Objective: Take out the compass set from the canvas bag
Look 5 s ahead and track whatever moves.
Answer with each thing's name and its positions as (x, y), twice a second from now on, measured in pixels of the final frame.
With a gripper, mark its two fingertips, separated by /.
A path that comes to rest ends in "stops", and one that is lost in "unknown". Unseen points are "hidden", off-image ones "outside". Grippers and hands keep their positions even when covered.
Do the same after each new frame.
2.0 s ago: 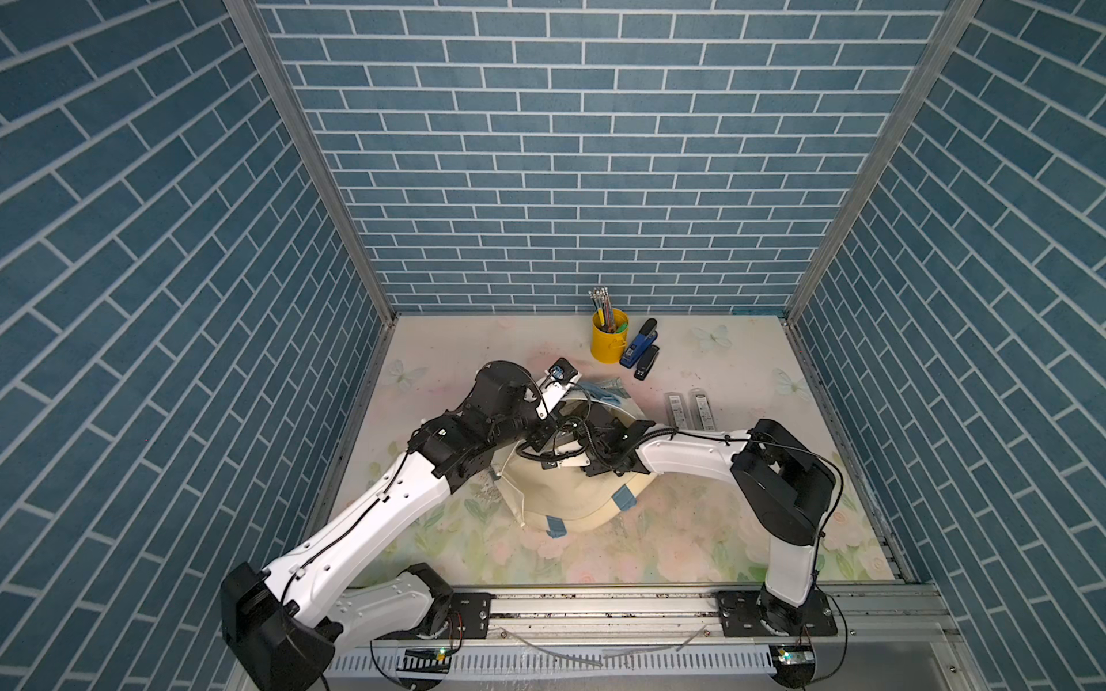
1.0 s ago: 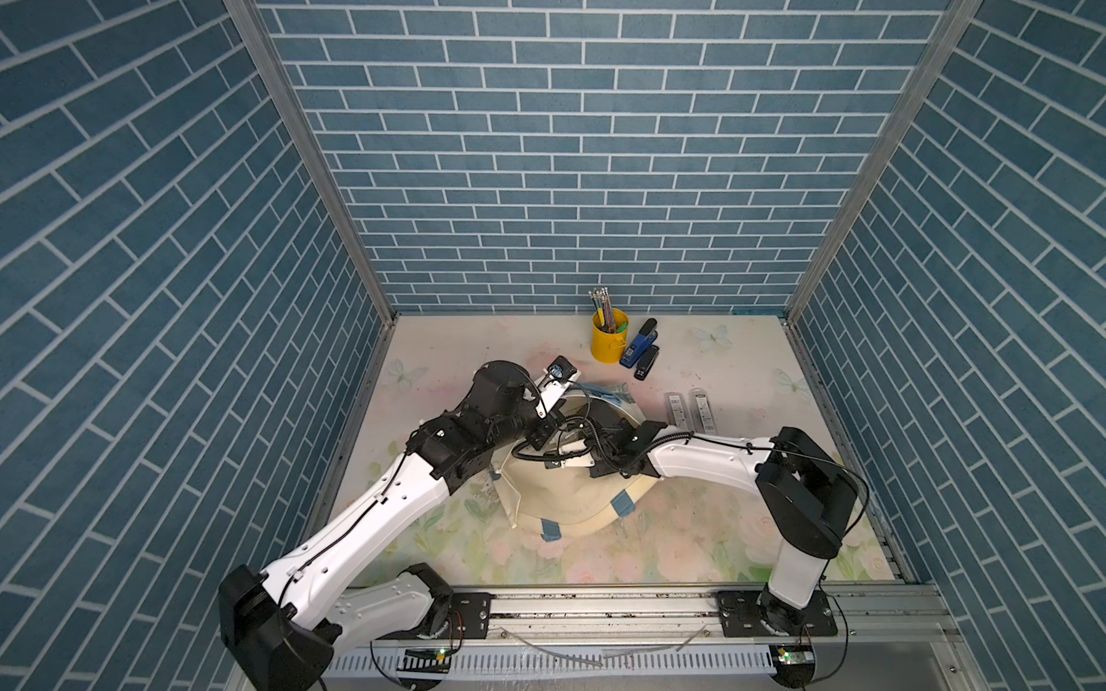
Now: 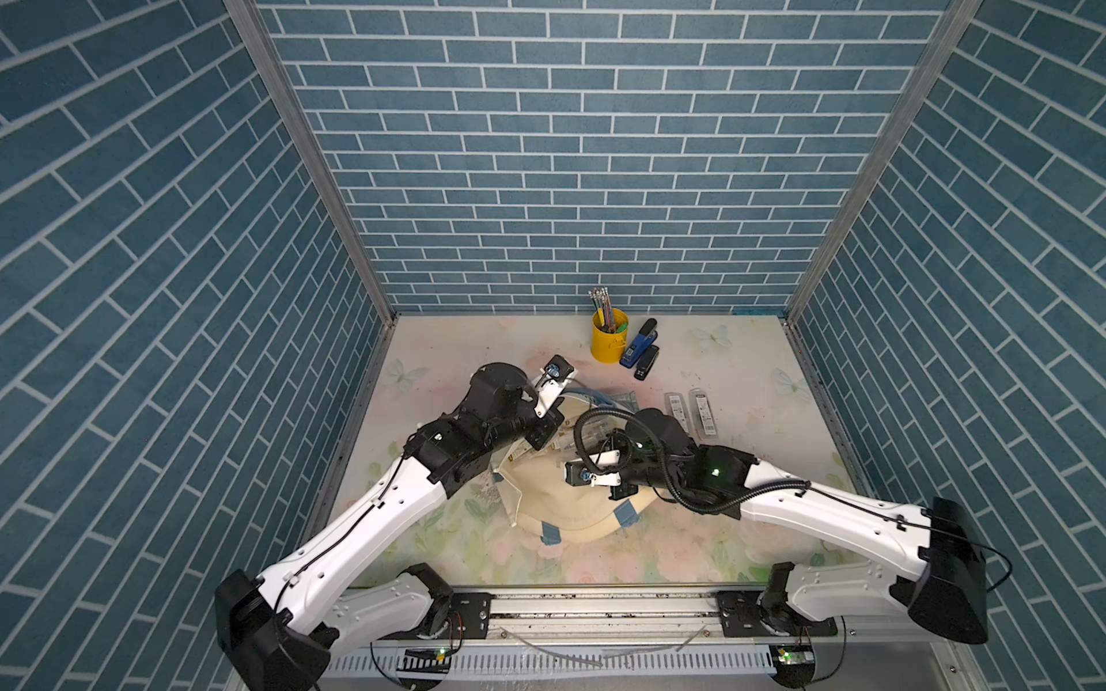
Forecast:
clear blue compass case: hidden (636, 352) (707, 390) (745, 414) (739, 411) (734, 411) stops
robot's right gripper: (579, 463)/(578, 454) (642, 380)/(648, 373) (737, 393)/(745, 391) (736, 415)/(744, 414) (731, 407)/(738, 406) (725, 407)/(735, 405) (716, 401)/(729, 399) (717, 402)/(731, 399) (718, 400)/(736, 397) (719, 415)/(737, 412) (722, 406)/(739, 404)

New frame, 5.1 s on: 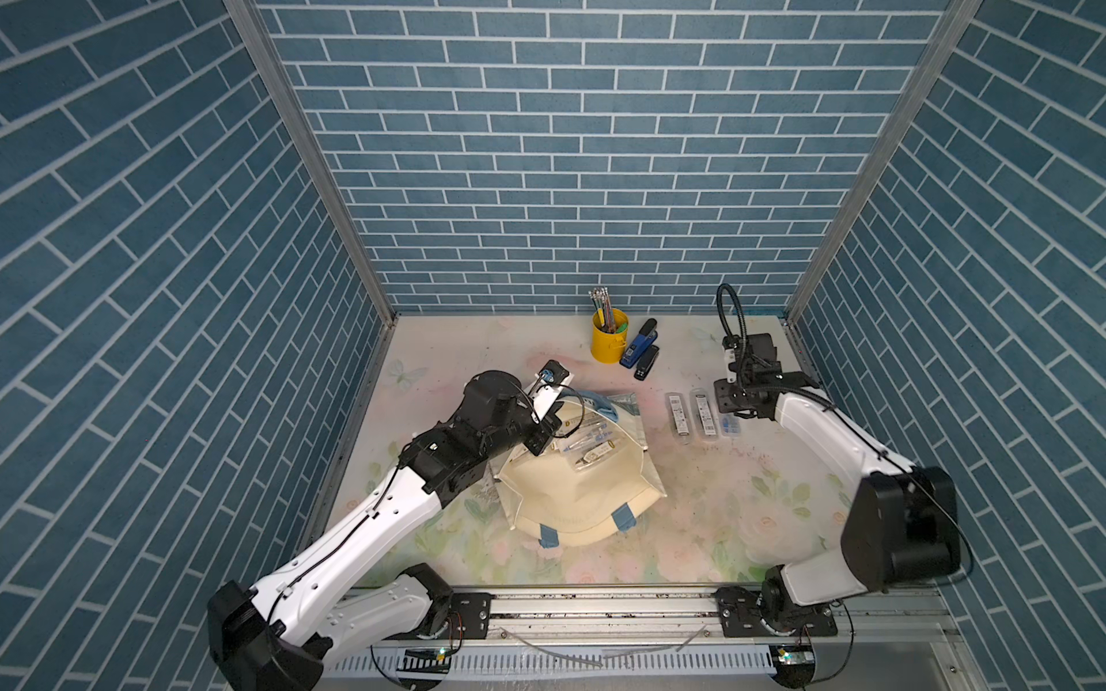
clear compass case: (593, 454) (593, 454) hidden hidden hidden hidden hidden hidden (567, 456) hidden hidden
robot's right gripper: (721, 396)/(737, 393) (651, 431)/(657, 420) (568, 471)/(567, 464) (553, 456)/(551, 444) (539, 460)/(535, 443) (551, 455)/(551, 439) (578, 462)/(588, 447) (589, 453)/(608, 442) (576, 456)/(602, 448) (571, 446)/(603, 444) (573, 443)/(601, 442)

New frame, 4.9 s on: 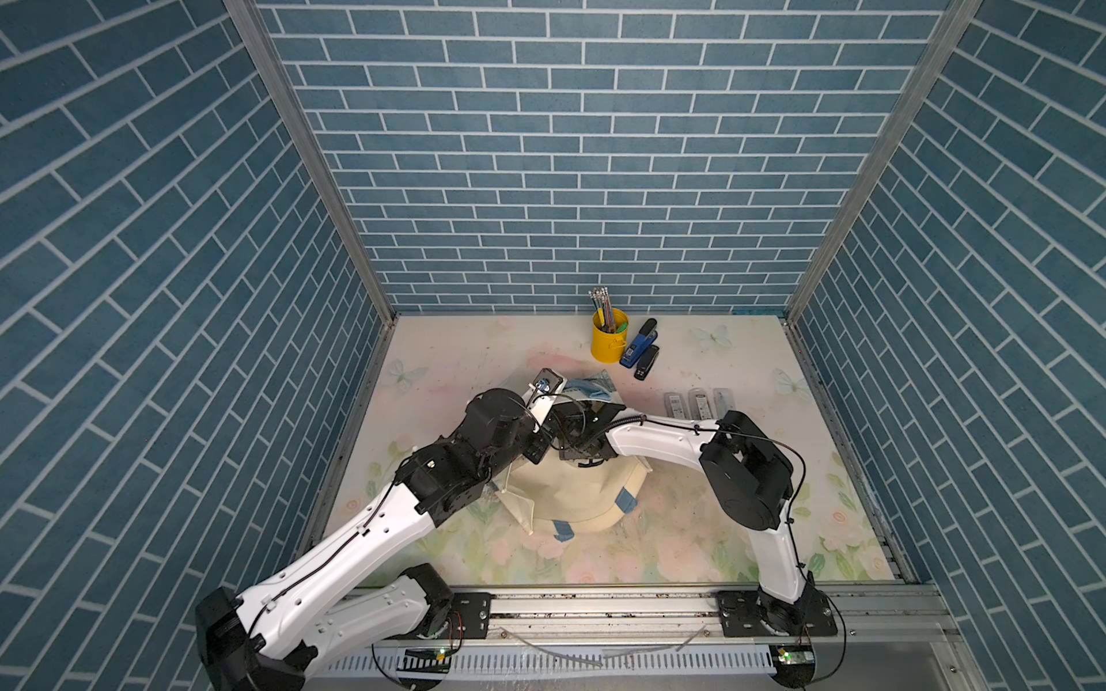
clear compass case: hidden hidden hidden hidden hidden hidden hidden (588, 437) (582, 423) (667, 365) (679, 403)
clear compass case: hidden hidden hidden (565, 451) (565, 451) (564, 452) (567, 461) (567, 458) (565, 456) (560, 456) (548, 469)
white-labelled compass case: hidden hidden hidden (536, 461) (534, 463) (536, 468) (537, 471) (537, 470) (536, 468) (529, 470) (517, 479)
robot's right gripper: (570, 444)/(601, 442) (580, 443)/(602, 442) (584, 444)/(603, 442) (594, 450)/(613, 445) (592, 449)/(611, 442) (588, 440)/(606, 430) (587, 450)/(603, 437) (586, 452)/(602, 438) (584, 440)/(599, 425) (658, 379)/(679, 370) (673, 388)/(692, 388)

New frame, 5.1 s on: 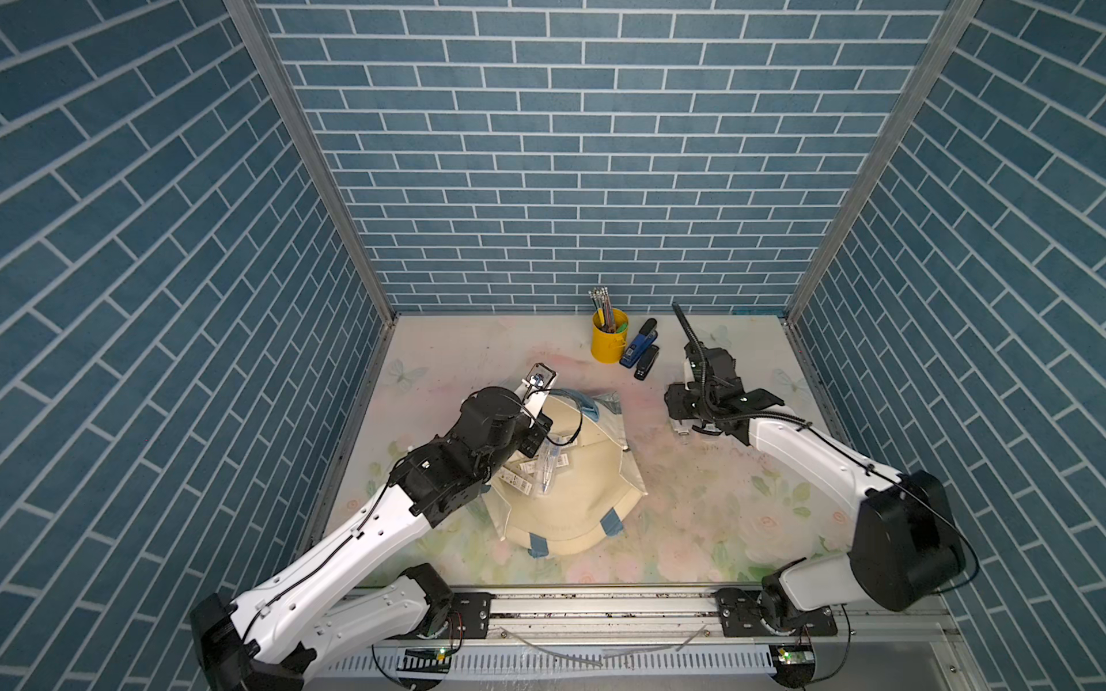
clear compass case: (681, 411) (671, 414) (661, 417) (656, 419) (655, 420) (655, 420) hidden hidden hidden hidden hidden
robot's left gripper: (541, 398)/(541, 398) (541, 399)/(541, 399) (541, 399)/(542, 400) (541, 399)/(542, 400) (541, 400)/(542, 400) (543, 401)/(543, 401) (543, 403)/(544, 403) (536, 403)/(548, 412) (533, 401)/(561, 427) (545, 412)/(561, 428) (545, 411)/(550, 416)
robot's right gripper: (666, 397)/(685, 397) (649, 421)/(666, 420) (646, 416)/(664, 415) (646, 417)/(664, 415) (644, 415)/(665, 413) (660, 381)/(683, 377) (593, 428)/(613, 407) (594, 420)/(600, 413) (599, 410)/(601, 407) stops

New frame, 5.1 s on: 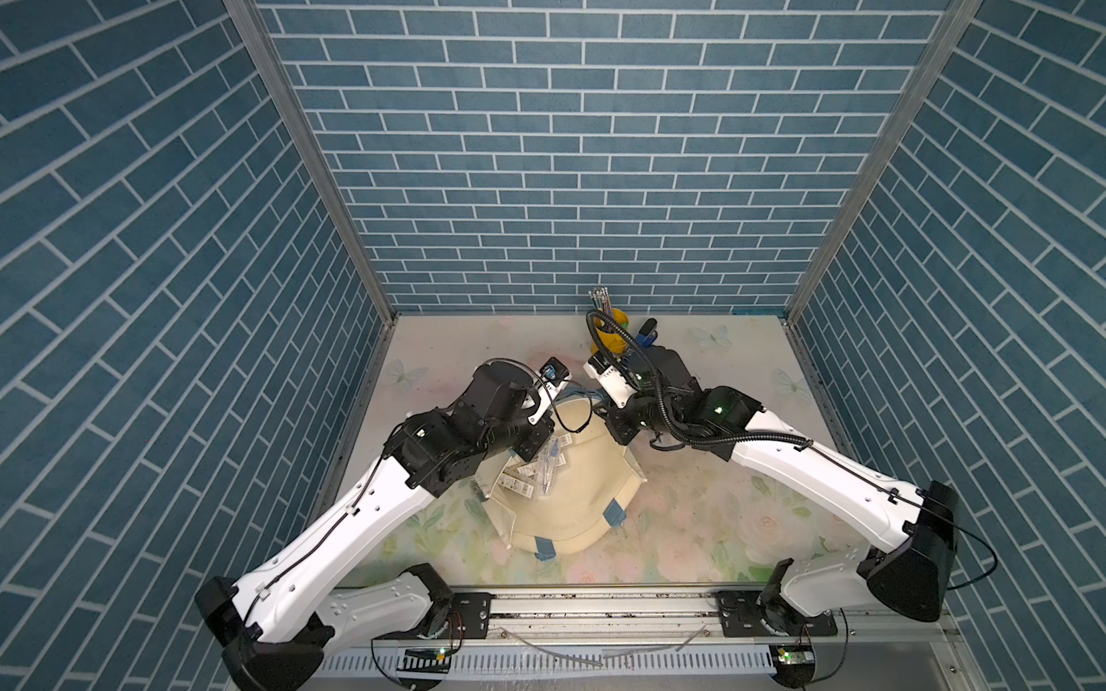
robot's left gripper: (545, 410)/(549, 414) (547, 408)/(548, 408) (547, 403)/(547, 404) (545, 401)/(545, 402) (543, 400)/(543, 400) (535, 402)/(536, 402) stops
robot's right gripper: (594, 408)/(597, 406) (595, 405)/(599, 401) (595, 410)/(607, 399) (559, 463)/(568, 454) (564, 472)/(572, 466) (575, 471)/(587, 465) (549, 461)/(567, 455) (553, 459)/(575, 453) (552, 459)/(585, 455) (540, 454)/(568, 454) (543, 451)/(561, 452)

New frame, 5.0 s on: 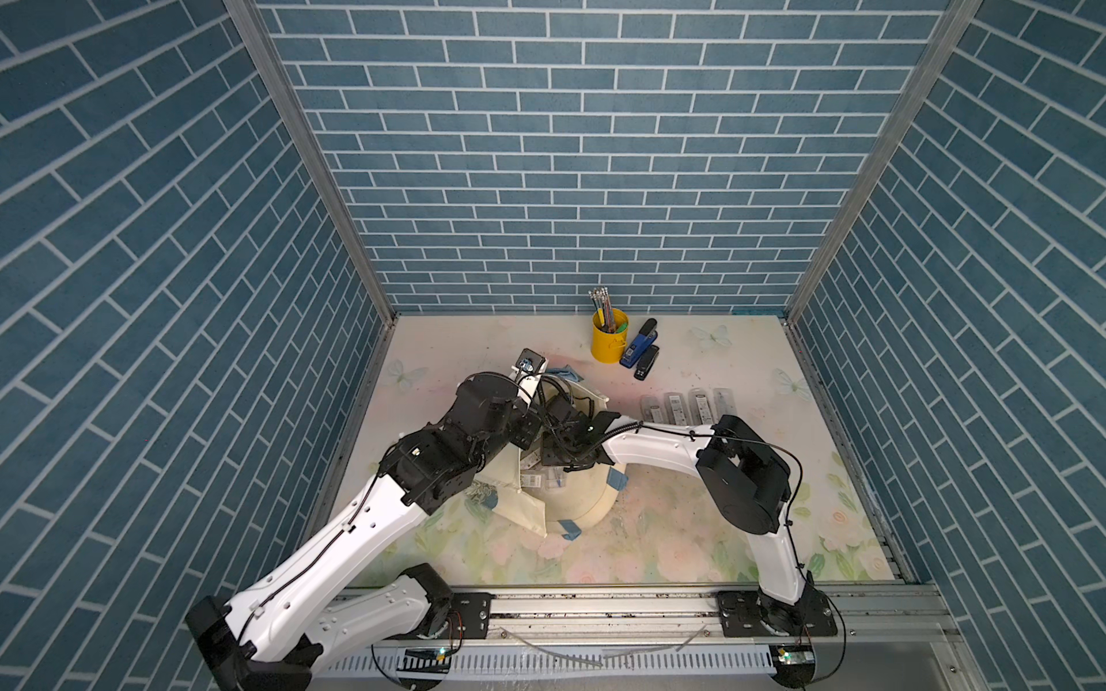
clear compass case: (555, 463) (564, 456) (573, 448) (597, 443) (643, 442) (673, 492) stops
robot's left gripper: (535, 395)/(535, 395) (534, 394)/(534, 395) (535, 394)/(535, 395) (540, 398)/(540, 398) (543, 400)/(543, 401) (548, 405)/(549, 405) (549, 407)/(549, 408) (550, 411)/(551, 411) (554, 419)/(554, 419) (561, 424)/(561, 424) (563, 421)/(563, 421)
robot's right gripper: (543, 451)/(561, 452) (547, 451)/(565, 451) (564, 441)/(582, 437) (566, 424)/(583, 418) (626, 429)/(644, 423) (669, 488)/(687, 487) (658, 483)/(675, 484) (658, 481)/(678, 482) (663, 460)/(681, 459) (589, 484)/(600, 475) (546, 490)/(565, 473)

